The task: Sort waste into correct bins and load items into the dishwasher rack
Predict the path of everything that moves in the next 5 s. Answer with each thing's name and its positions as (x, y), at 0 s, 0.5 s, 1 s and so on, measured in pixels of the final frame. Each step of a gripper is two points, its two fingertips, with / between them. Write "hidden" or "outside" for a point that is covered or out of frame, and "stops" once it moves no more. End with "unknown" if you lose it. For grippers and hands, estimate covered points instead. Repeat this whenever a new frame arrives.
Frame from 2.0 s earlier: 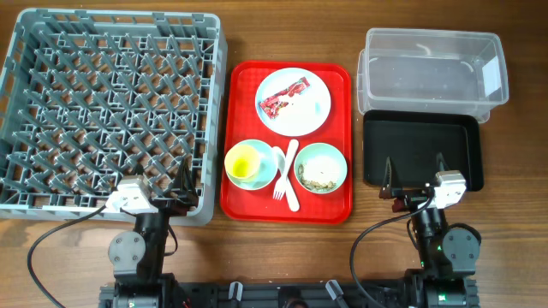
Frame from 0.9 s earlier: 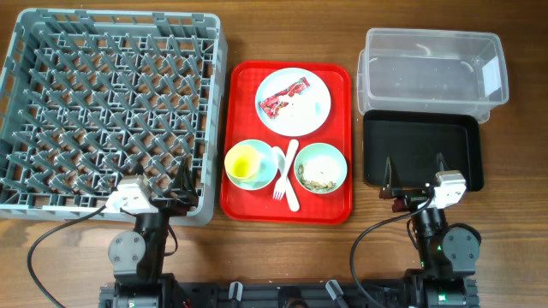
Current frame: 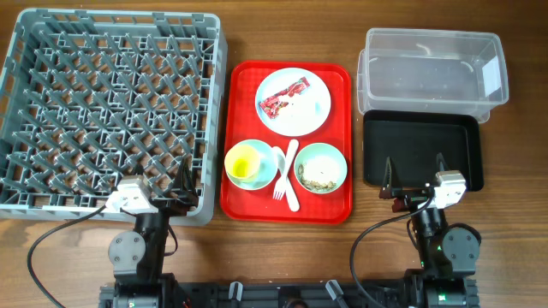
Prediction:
crumpled white napkin: (299, 106) (299, 106) (299, 106) (299, 106) (299, 106) (307, 94) (328, 65) (351, 46) (381, 64) (411, 83) (417, 86)
robot's left gripper: (141, 165)/(183, 161) (144, 169)/(185, 164) (133, 176)/(177, 163) (134, 169)/(178, 155) (133, 168)/(178, 154) (133, 168)/(178, 154) (134, 170)/(178, 156) (134, 170)/(178, 156) (134, 170)/(178, 156) (135, 174)/(179, 160) (135, 175)/(179, 160)
robot's right gripper: (390, 158)/(436, 154) (385, 160)/(426, 157) (379, 146)/(423, 142) (357, 117)/(398, 107) (294, 69)/(336, 53) (287, 97)/(320, 89) (304, 113)/(306, 113) (393, 49)/(399, 50) (369, 50)/(400, 62) (278, 65)/(311, 84) (278, 81)/(309, 98)

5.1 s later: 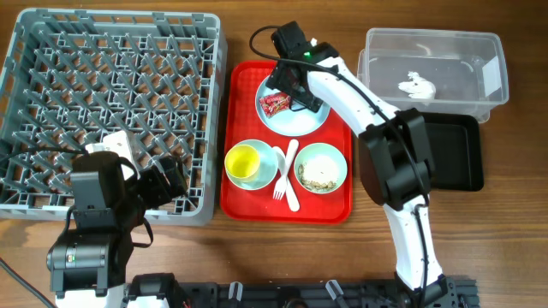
red wrapper: (281, 102) (288, 112) (339, 108) (417, 83) (411, 122) (407, 146) (404, 149) (401, 151) (401, 151) (400, 152) (396, 157)
robot's right gripper: (279, 85)/(309, 101) (299, 99)/(302, 101) (347, 67)/(347, 67) (433, 55)/(444, 66) (441, 52)/(470, 73) (402, 123)/(431, 148) (395, 136)/(415, 165) (398, 143)/(413, 164) (398, 141)/(414, 164) (399, 134)/(414, 156) (402, 154)/(402, 154)

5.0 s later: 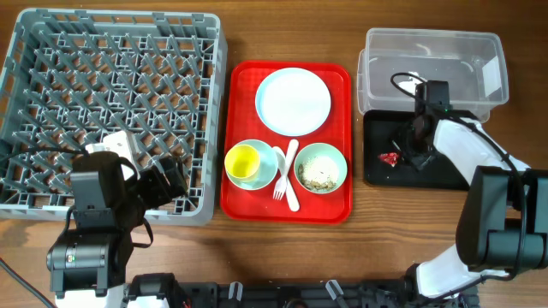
red wrapper: (396, 157) (426, 67) (406, 71) (388, 80) (388, 80) (388, 80) (388, 81) (387, 83) (387, 86) stops
robot's right gripper: (402, 154)/(402, 154) (425, 72)/(426, 72) (407, 73)/(408, 74) (416, 85)/(419, 86) (400, 168)/(401, 168) (404, 185)/(404, 185) (405, 189)/(405, 189) (413, 71)/(413, 71) (399, 96)/(399, 96) (391, 97)/(397, 99) (307, 164)/(325, 157)

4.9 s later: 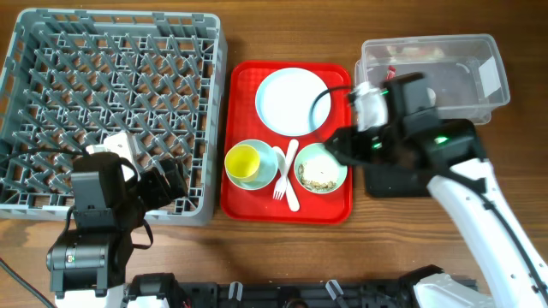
pale green bowl: (320, 169) (320, 169) (322, 169) (346, 156) (374, 143) (394, 138) (414, 132) (418, 124) (410, 113) (419, 87) (427, 62)
rice and food scraps: (319, 175) (319, 175) (321, 175) (345, 162) (369, 155) (384, 159) (398, 163) (404, 164) stops
robot's right gripper: (326, 146)/(344, 143) (292, 178)/(300, 176) (299, 177)/(300, 177) (311, 154)/(312, 154) (369, 134)/(369, 134) (383, 135)/(383, 135) (429, 122)/(429, 122) (441, 112)/(440, 112) (420, 101)/(420, 101) (399, 65)/(398, 66) (423, 36)/(423, 36)

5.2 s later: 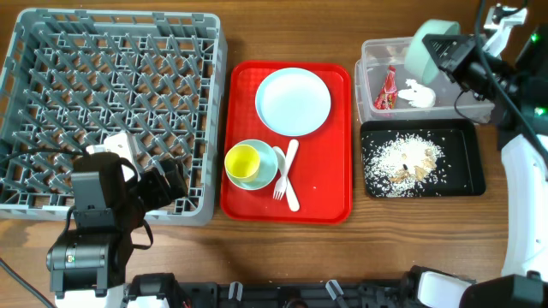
pale green bowl: (431, 51) (353, 65) (300, 81) (287, 103) stops
yellow cup: (242, 163) (242, 163) (242, 163) (242, 163) (242, 163) (263, 142) (288, 116) (276, 124) (275, 126) (278, 129) (250, 127)
robot's left gripper: (135, 178)/(179, 163) (135, 178)/(179, 163) (135, 178)/(179, 163) (135, 178)/(179, 163) (135, 178)/(179, 163) (135, 178)/(179, 163) (167, 160)/(204, 150) (260, 126)/(272, 138) (277, 132)/(281, 146) (277, 129)/(282, 144) (276, 127)/(281, 137)
robot's right gripper: (423, 41)/(423, 42) (331, 89)/(331, 89) (281, 84)/(281, 84) (275, 115)/(282, 111) (255, 146)/(268, 139) (262, 168)/(262, 167) (308, 117)/(308, 117) (288, 124)/(288, 124) (286, 128)/(287, 128) (287, 134)/(288, 134) (286, 133)/(291, 134)

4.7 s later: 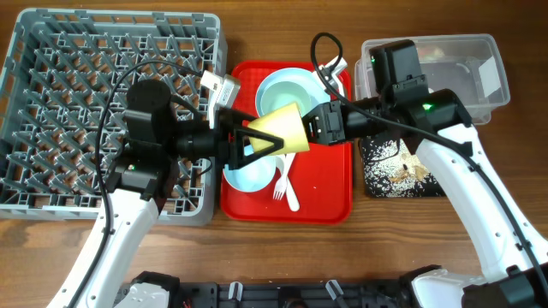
yellow cup: (279, 131) (231, 124) (164, 137) (126, 166) (134, 166) stops
light blue bowl: (249, 167) (249, 167) (249, 167) (249, 167) (249, 167) (249, 167) (249, 167) (249, 167) hidden (163, 85) (147, 79)
robot's left gripper: (277, 131)/(281, 143) (261, 127)/(270, 133) (140, 158)/(159, 146) (118, 182)/(137, 168) (112, 184)/(147, 156) (163, 150)/(203, 136) (256, 165)/(293, 174) (271, 173)/(271, 173) (254, 116)/(254, 116) (169, 68)/(169, 68) (141, 79)/(141, 78)
robot's right gripper: (287, 134)/(288, 134) (295, 130)/(302, 131) (346, 132)/(357, 134) (352, 133)/(364, 135) (352, 134)/(364, 136) (360, 145)/(377, 147) (365, 144)/(400, 152) stops

